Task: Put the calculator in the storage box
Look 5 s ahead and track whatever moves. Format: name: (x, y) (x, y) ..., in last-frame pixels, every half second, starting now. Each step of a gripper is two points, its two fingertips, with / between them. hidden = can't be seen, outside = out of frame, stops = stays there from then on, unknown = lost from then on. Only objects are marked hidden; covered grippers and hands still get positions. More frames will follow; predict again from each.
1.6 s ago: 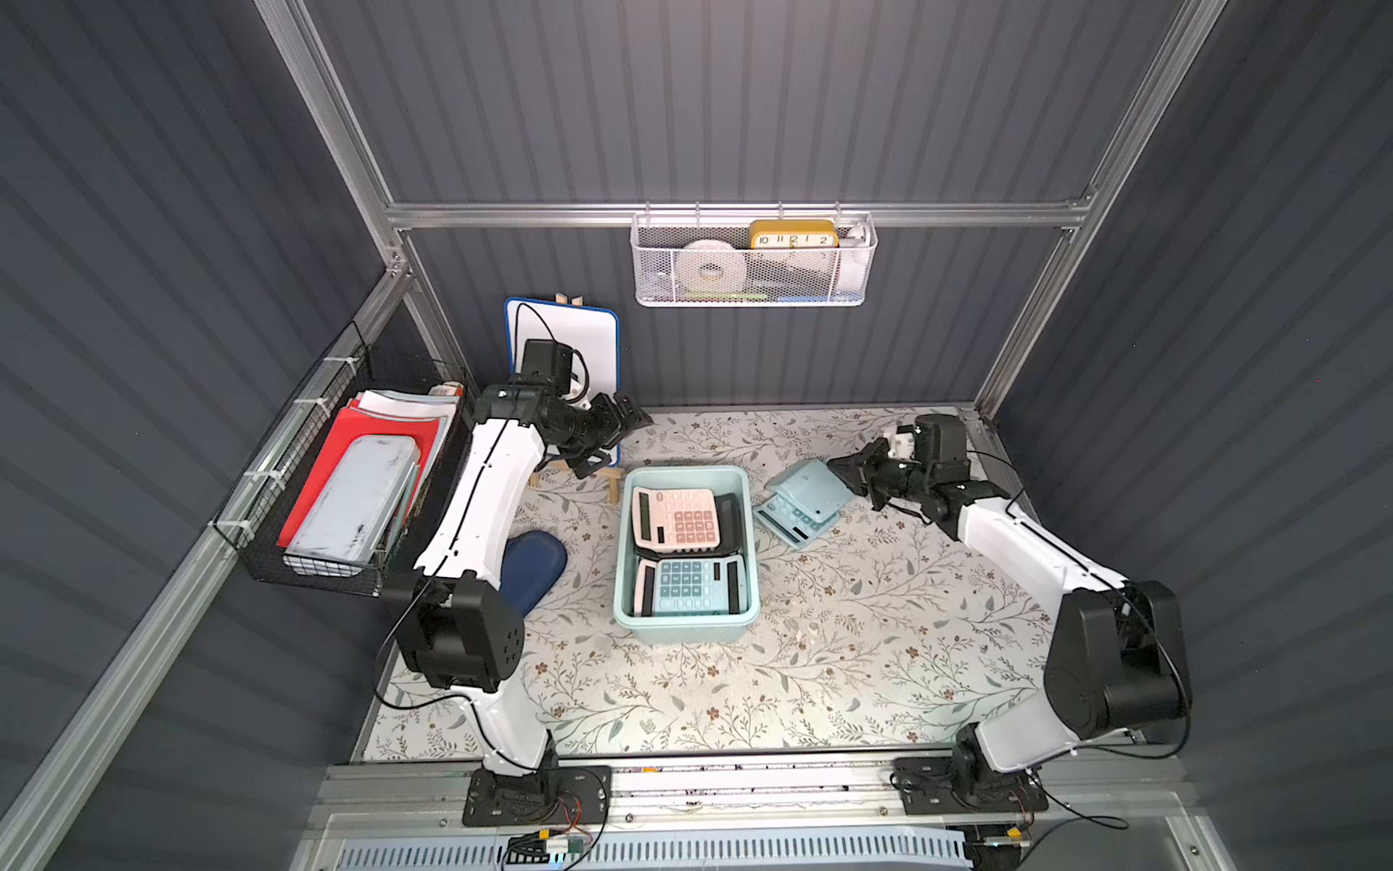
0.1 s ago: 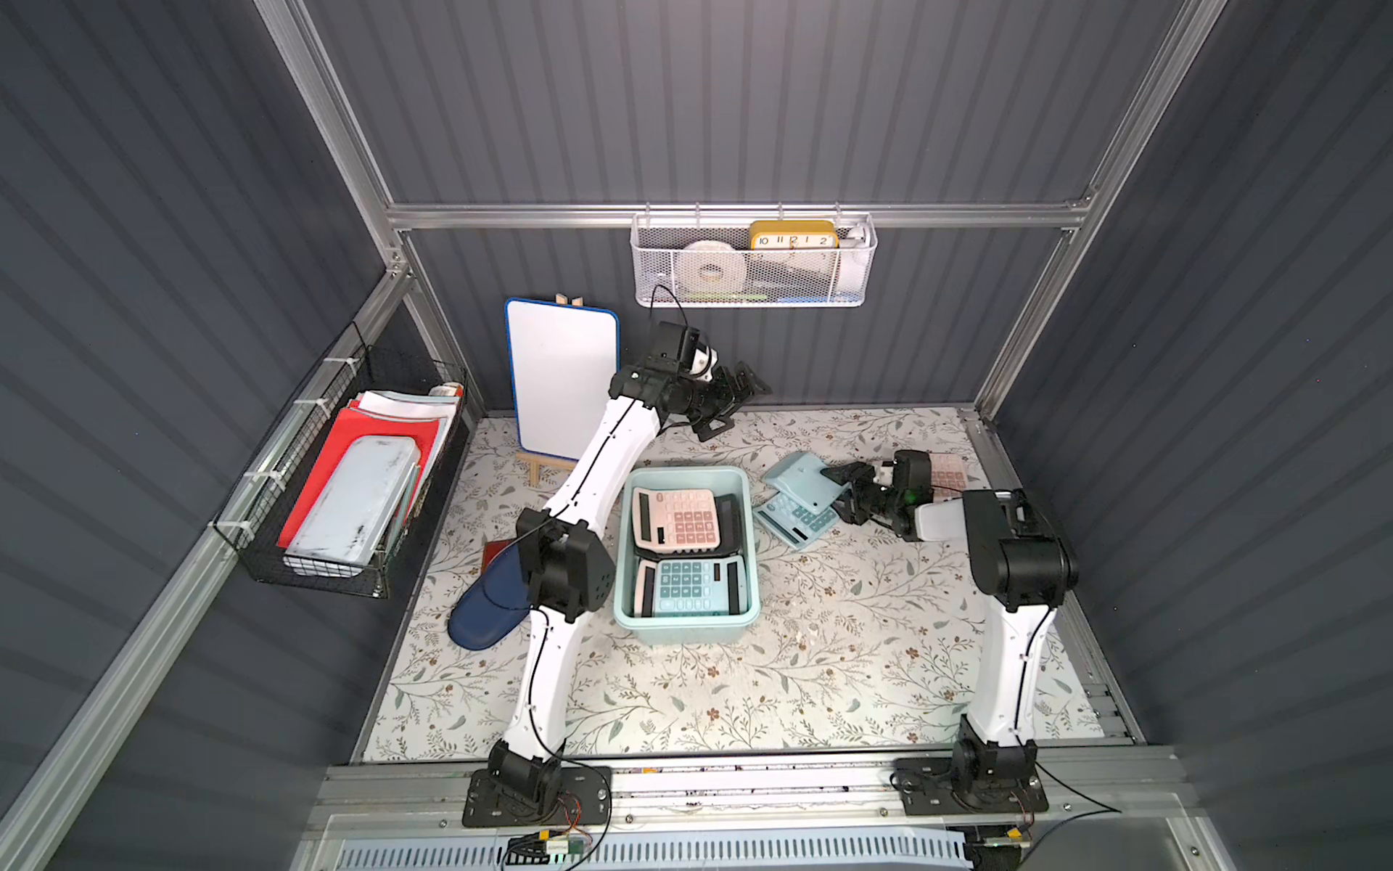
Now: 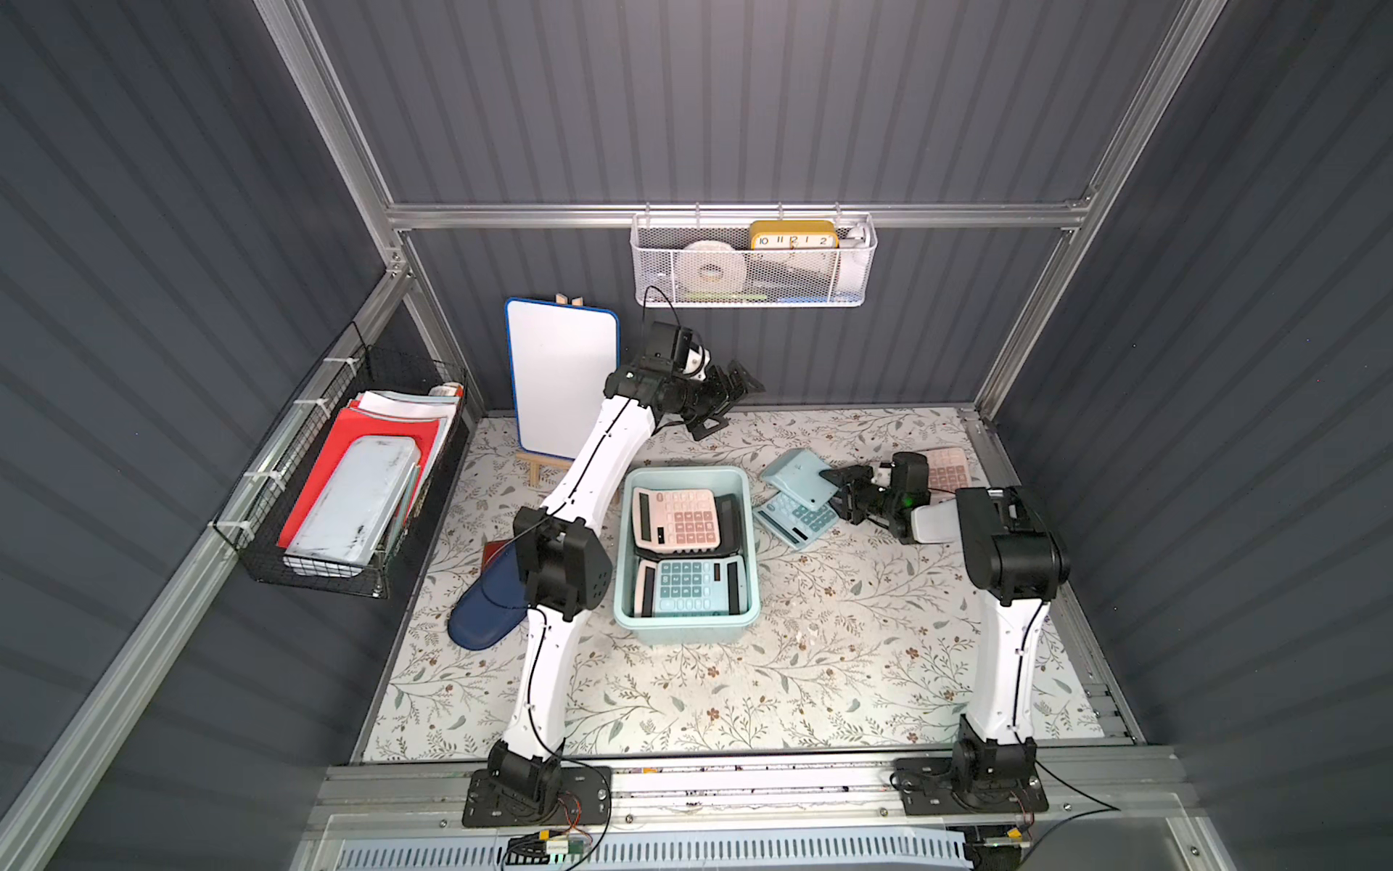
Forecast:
light blue calculator: (805, 479) (806, 459) (808, 440) (799, 433) (775, 447) (743, 465) (714, 480) (699, 483) (698, 471) (713, 450) (704, 432)
robot's left gripper: (729, 419)/(764, 391) (723, 424)/(759, 395) (694, 410)/(730, 379) (663, 420)/(699, 384) (657, 427)/(686, 383) (658, 441)/(686, 395) (660, 476)/(692, 433) (689, 498)/(713, 466) (695, 485)/(707, 467) (697, 448)/(707, 431) (678, 431)/(689, 414)
robot's right gripper: (822, 472)/(825, 490) (823, 462)/(823, 467) (831, 439)/(831, 444) (830, 429)/(832, 433) (792, 426)/(797, 427) (752, 457)/(758, 453) (733, 477)/(736, 470) (721, 483)/(724, 476) (721, 481)/(727, 468) (728, 474)/(770, 439) (787, 444)/(827, 460)

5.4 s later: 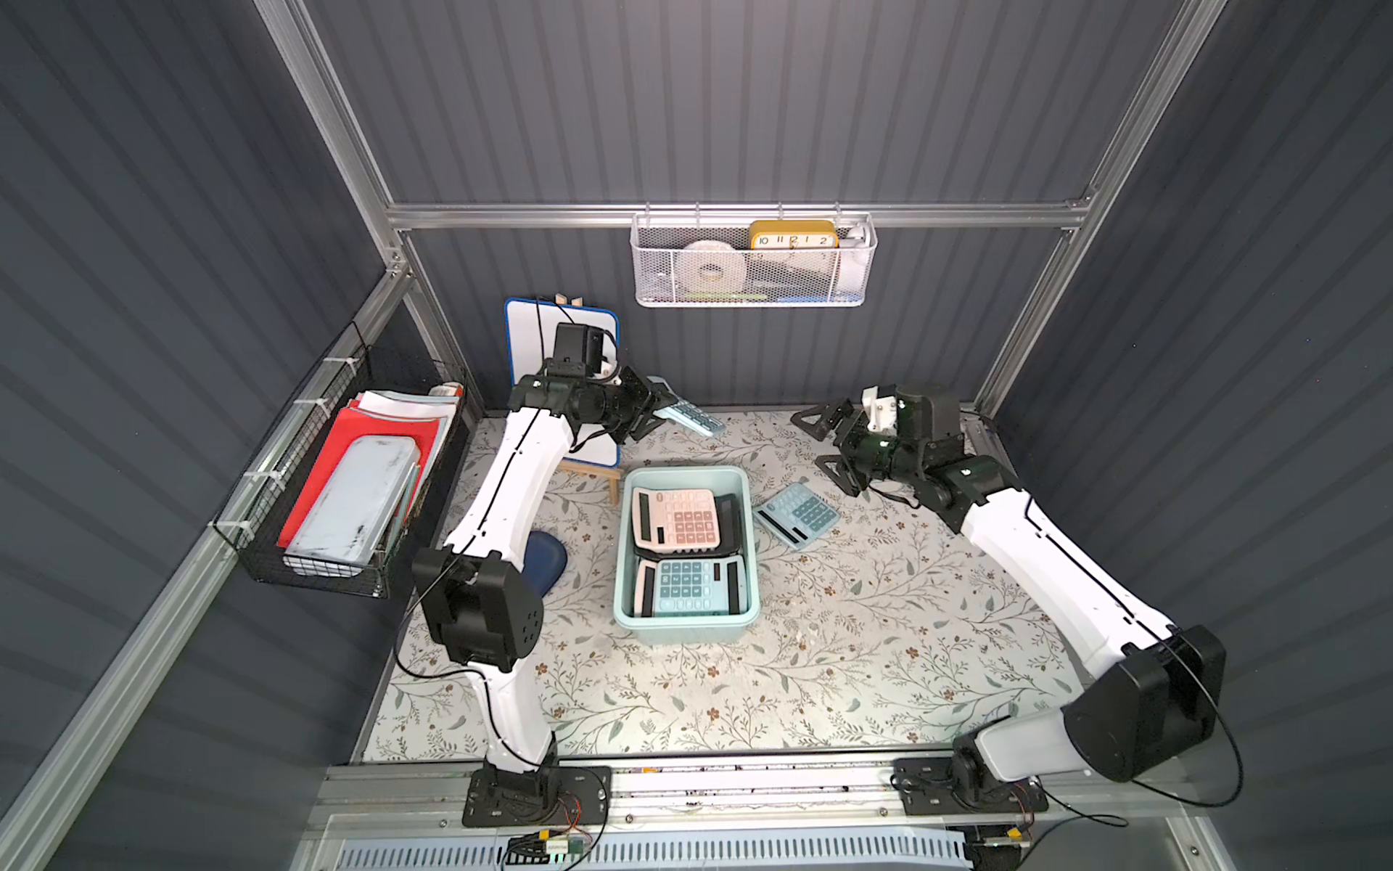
light blue calculator: (688, 416) (685, 408) (682, 400) (680, 395) (699, 418) (702, 505) (686, 554) (678, 570) (682, 577) stops
robot's left gripper: (665, 416)/(676, 400) (659, 411)/(669, 396) (664, 408)/(673, 393) (665, 410)/(676, 392) (633, 415)/(663, 372) (605, 449)/(641, 406) (606, 461)/(642, 419) (605, 464)/(641, 422) (603, 468)/(640, 427) (603, 470)/(640, 429) (609, 478)/(645, 438)
robot's right gripper: (798, 421)/(821, 456) (774, 399)/(773, 446) (721, 390)/(714, 430) (707, 399)/(705, 405) (725, 415)/(724, 422) (723, 492)/(725, 497) (697, 533)/(701, 537) (681, 549)/(686, 552) (686, 547)/(701, 557) (704, 551)/(718, 557) (683, 591)/(697, 591)

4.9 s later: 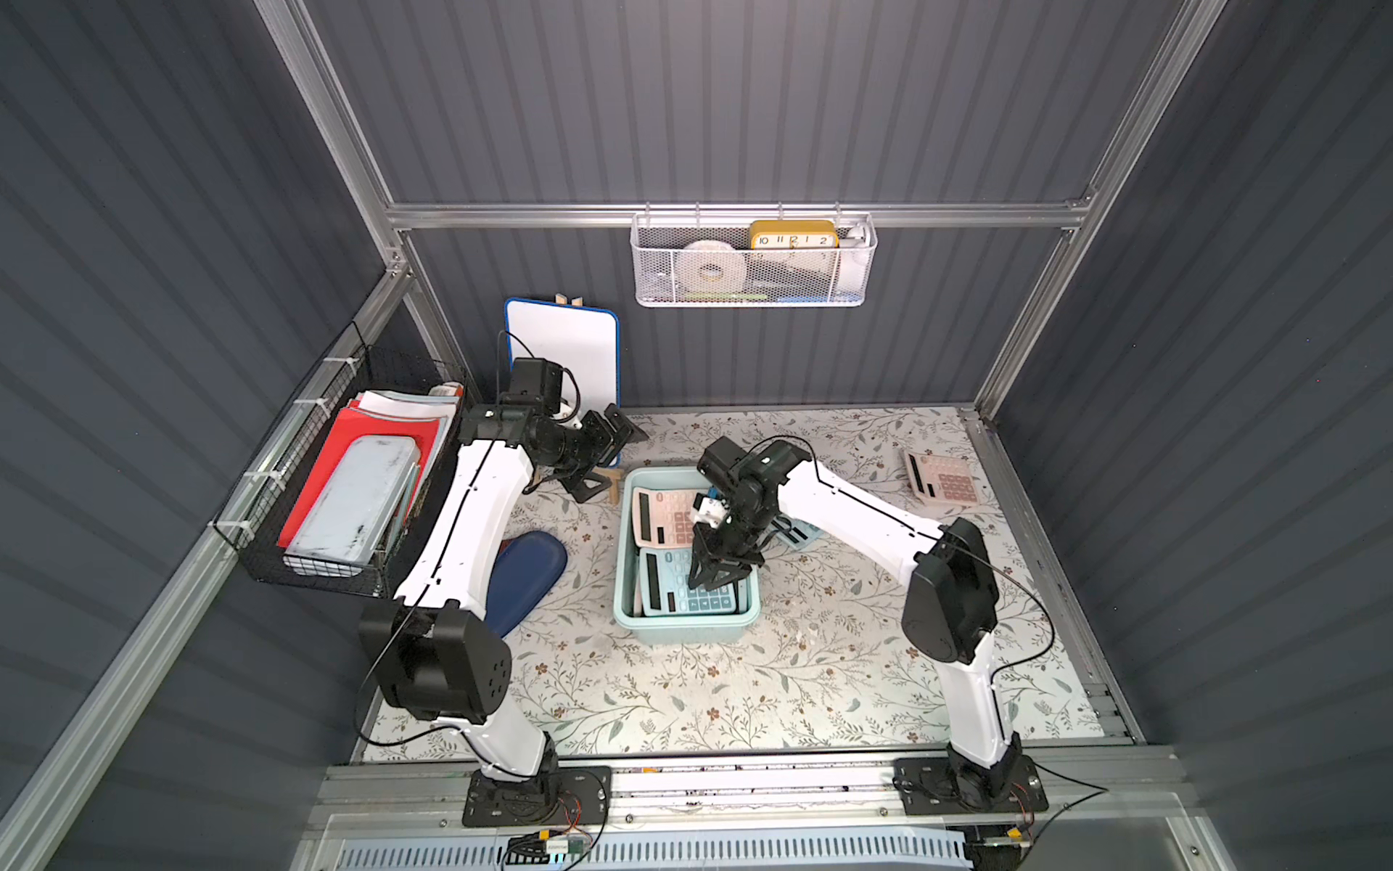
light blue calculator: (797, 514) hidden hidden hidden (797, 514) (793, 514) (795, 506) (800, 498) (817, 479) (780, 443) (739, 460)
robot's right gripper: (688, 582)/(702, 583) (656, 597)/(670, 596) (714, 512)/(739, 521) (779, 507)/(807, 550) (798, 509)/(807, 558) (784, 507)/(784, 550) (784, 509)/(782, 534) (797, 512)/(796, 519) (821, 500)/(821, 505) (805, 459)/(806, 463) (770, 485)/(772, 489)

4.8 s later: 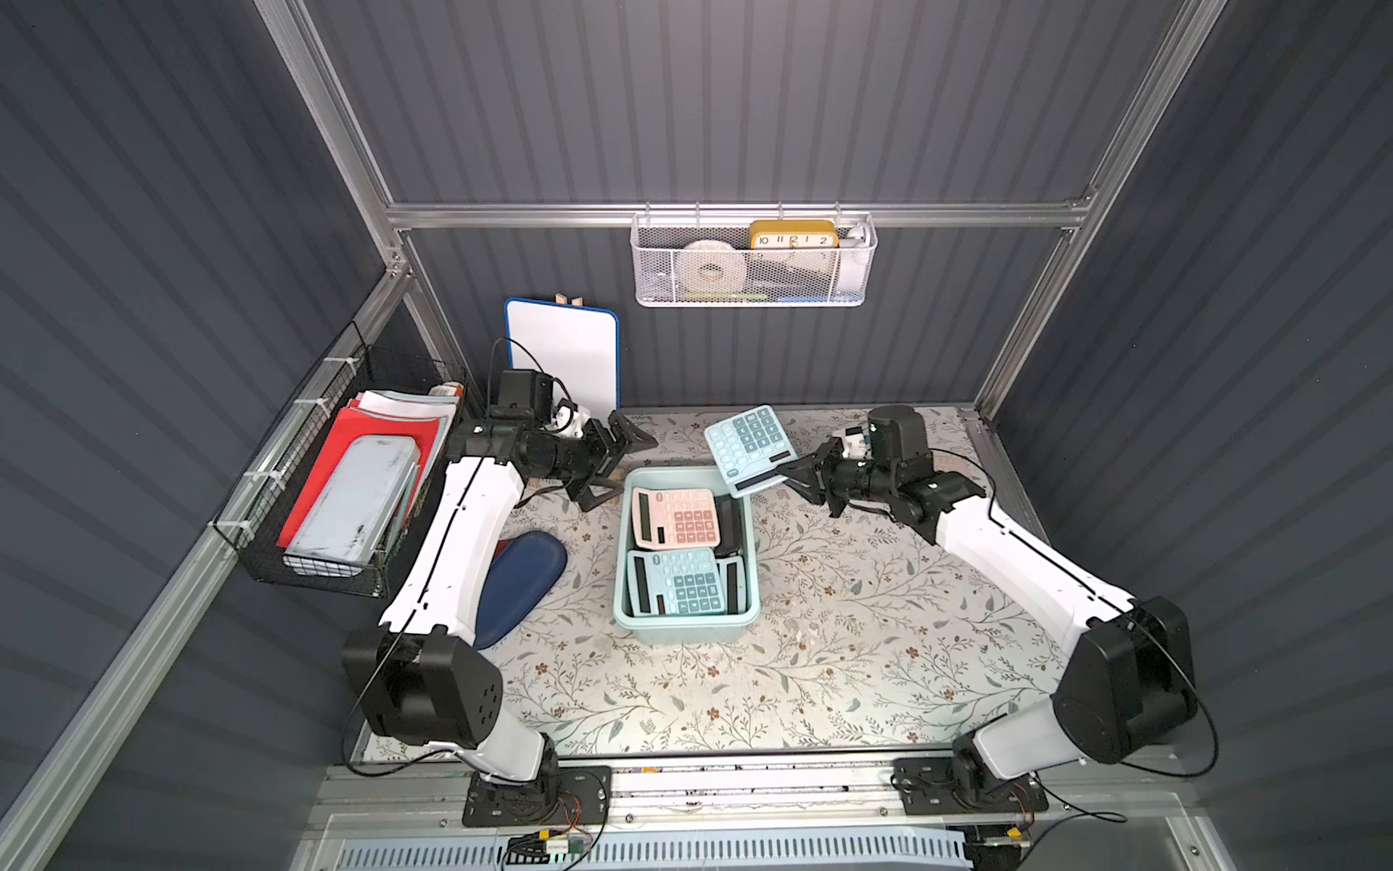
light blue calculator: (751, 449) (726, 473) (701, 497) (691, 495) (687, 486) (685, 481) (697, 496) (710, 512) (720, 525) (709, 523) (687, 512)
robot's left gripper: (621, 485)/(655, 445) (644, 489)/(667, 449) (662, 504)/(673, 474) (668, 496)/(670, 490) (664, 483)/(667, 478) (658, 477)/(661, 472) (647, 496)/(668, 458) (626, 507)/(658, 472) (617, 512)/(652, 479) (602, 501)/(638, 467) (588, 499)/(626, 464)
robot's right gripper: (781, 467)/(782, 471) (765, 501)/(767, 506) (742, 514)/(743, 519) (727, 509)/(729, 514) (712, 496)/(718, 515) (706, 498)/(707, 502) (716, 514)/(719, 519) (732, 536)/(735, 540) (750, 541)/(753, 544) (743, 533)/(747, 535) (718, 518)/(722, 520)

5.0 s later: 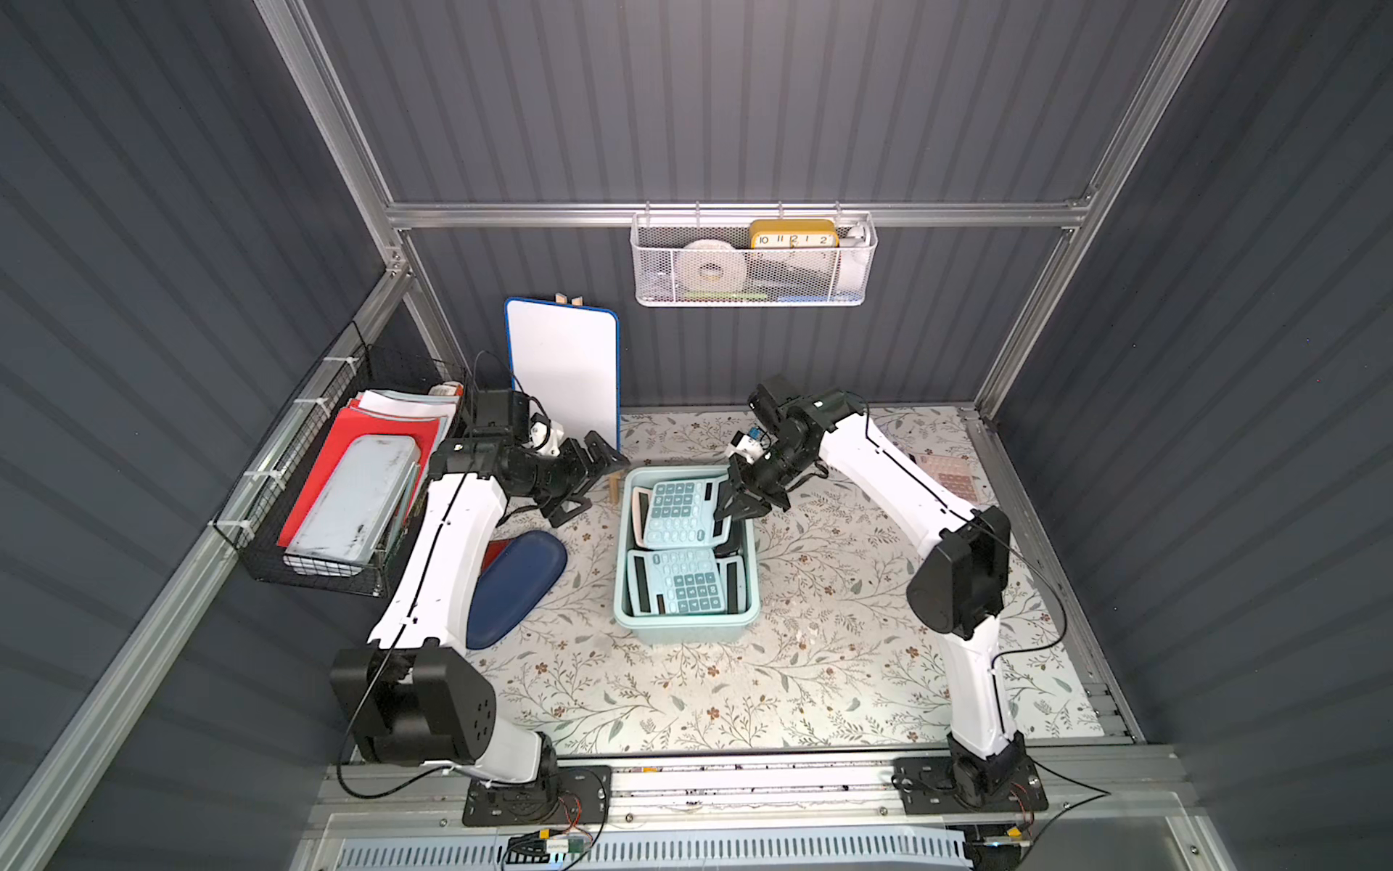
pink calculator: (943, 477) (943, 477) (943, 477) (943, 477) hidden (943, 477) hidden (943, 477) (943, 477) (934, 475) (884, 457)
robot's left gripper: (588, 499)/(626, 464) (587, 495)/(625, 459) (590, 490)/(626, 453) (591, 484)/(626, 445) (614, 469)/(654, 435) (639, 461)/(682, 433) stops
robot's right gripper: (716, 517)/(720, 519) (709, 511)/(721, 516) (695, 481)/(719, 493) (701, 463)/(739, 482) (765, 451)/(803, 477) (859, 453)/(880, 496) (892, 462)/(888, 508) (917, 468)/(901, 500) (923, 484)/(911, 500) (920, 491)/(918, 496) (885, 479)/(884, 484)

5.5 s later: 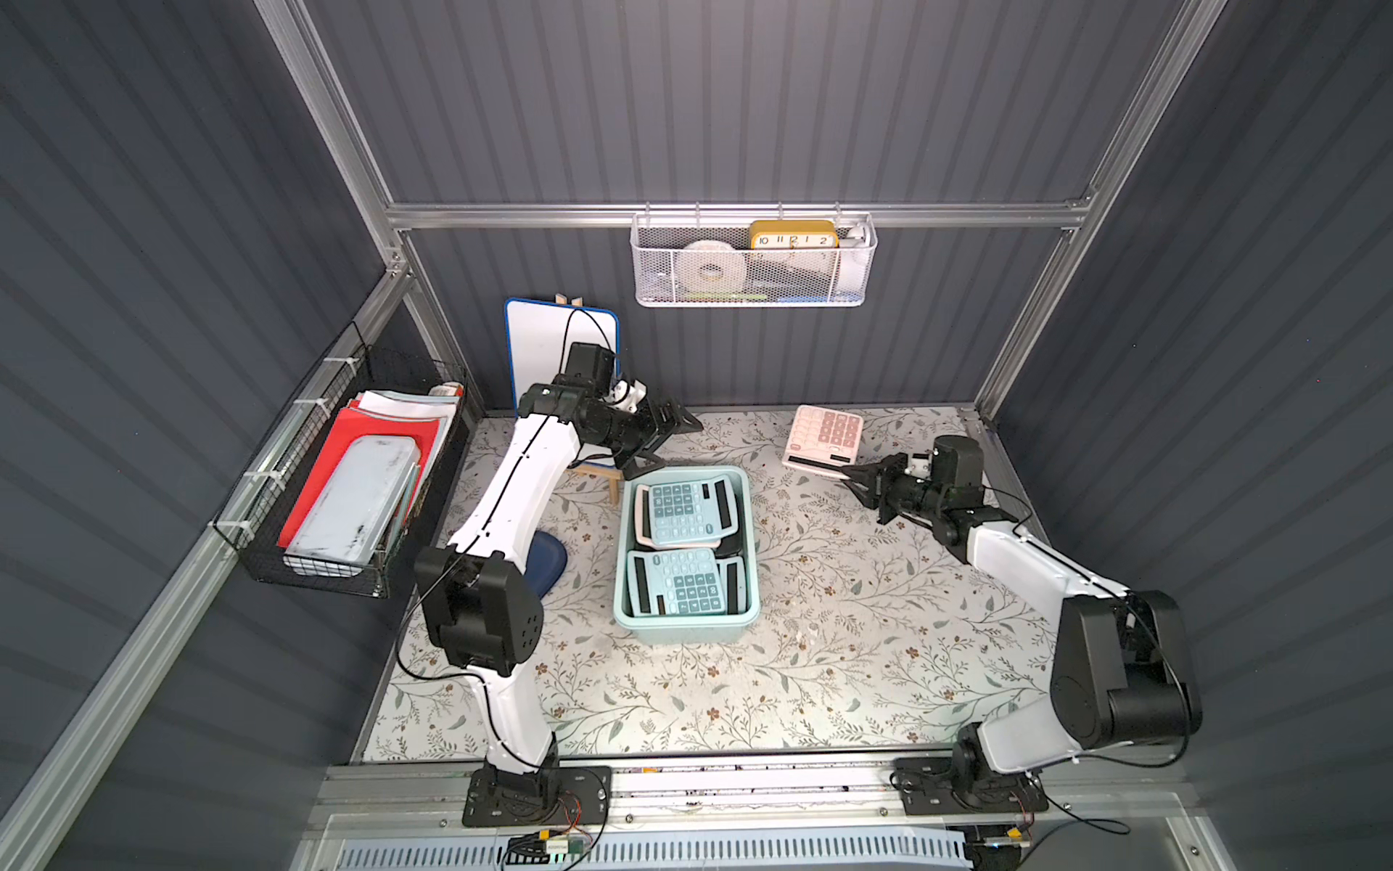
pink calculator: (823, 442) (753, 460) (718, 481) (710, 467) (701, 454) (694, 459) (693, 505) (689, 567) (687, 577) (694, 577) (703, 576)
robot's left gripper: (663, 460)/(701, 429) (676, 465)/(706, 432) (691, 467)/(699, 456) (690, 449)/(693, 445) (672, 435)/(675, 431) (660, 444)/(675, 426) (623, 456)/(660, 420) (600, 480)/(639, 443) (605, 510)/(645, 475) (613, 535)/(651, 501) (622, 539)/(661, 505)
robot's right gripper: (845, 469)/(845, 474) (765, 499)/(766, 504) (759, 503)/(759, 508) (756, 485)/(757, 499) (740, 466)/(742, 490) (718, 468)/(718, 474) (727, 511)/(729, 516) (715, 572)/(719, 574) (713, 572)/(717, 574) (714, 570)/(728, 573) (736, 535)/(770, 541)

